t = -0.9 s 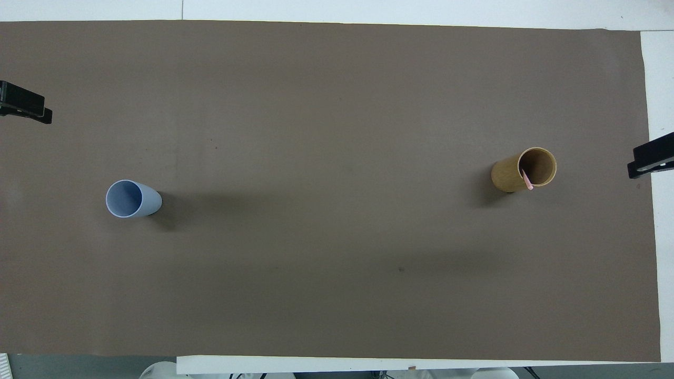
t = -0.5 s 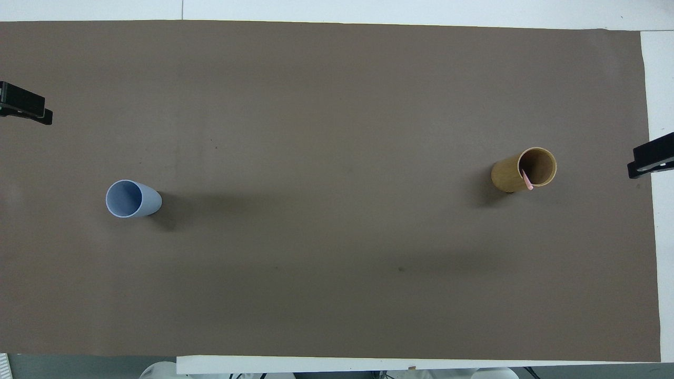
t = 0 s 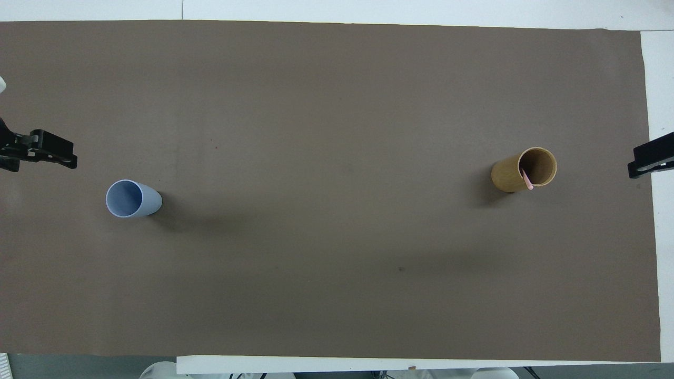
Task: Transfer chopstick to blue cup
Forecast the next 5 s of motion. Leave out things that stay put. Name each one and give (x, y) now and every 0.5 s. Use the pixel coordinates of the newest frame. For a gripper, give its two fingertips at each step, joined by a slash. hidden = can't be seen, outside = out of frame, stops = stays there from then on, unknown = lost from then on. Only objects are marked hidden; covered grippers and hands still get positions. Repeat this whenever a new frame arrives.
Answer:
blue cup: (134, 199) (134, 199) (134, 199) (134, 200) (135, 204) (184, 201) (282, 203) (329, 212) (329, 219) stops
tan bamboo holder: (524, 169) (524, 169) (524, 169) (524, 169) (524, 169) (524, 169) (524, 169) (524, 169) (524, 169) (523, 169) (497, 160)
robot's left gripper: (71, 160)/(16, 163) (82, 164)/(29, 164) (114, 186)/(69, 190) (122, 205)/(83, 210) (110, 209)/(107, 210) (155, 204)/(153, 204) (279, 212)/(277, 213) (312, 215)/(310, 216) (320, 215)/(308, 220) (329, 204)/(291, 222) (229, 160)/(184, 182)
robot's right gripper: outside/(634, 172) outside/(634, 172) outside/(635, 172) outside/(635, 170) (666, 158)/(607, 156) (610, 144)/(559, 138) (564, 150)/(522, 137) (549, 181)/(511, 167) (544, 193)/(518, 184) (530, 192)/(521, 188) (556, 182)/(552, 180)

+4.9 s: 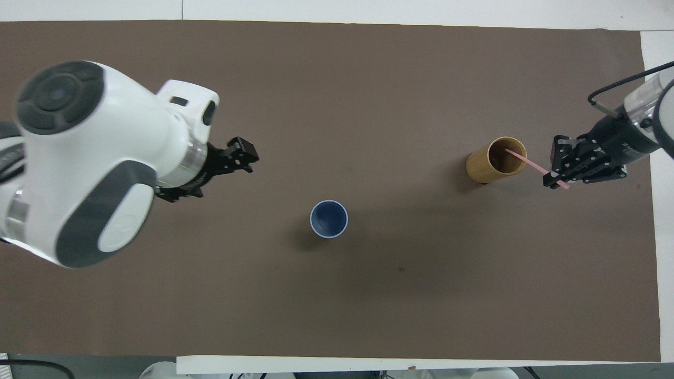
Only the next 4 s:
pink chopstick: (536, 167) (461, 155) (364, 181) (309, 222) (312, 234) (310, 227) stops
robot's left gripper: (249, 166)/(204, 189) (83, 140)/(28, 146) (53, 132)/outside (40, 133)/outside (38, 136)/outside stops
robot's right gripper: (549, 184)/(545, 182) (501, 157)/(496, 154) (324, 183)/(321, 179) (293, 236)/(290, 231) (300, 244)/(298, 239) (341, 225)/(323, 195) (584, 156)/(539, 128) outside/(654, 151) outside/(624, 156)

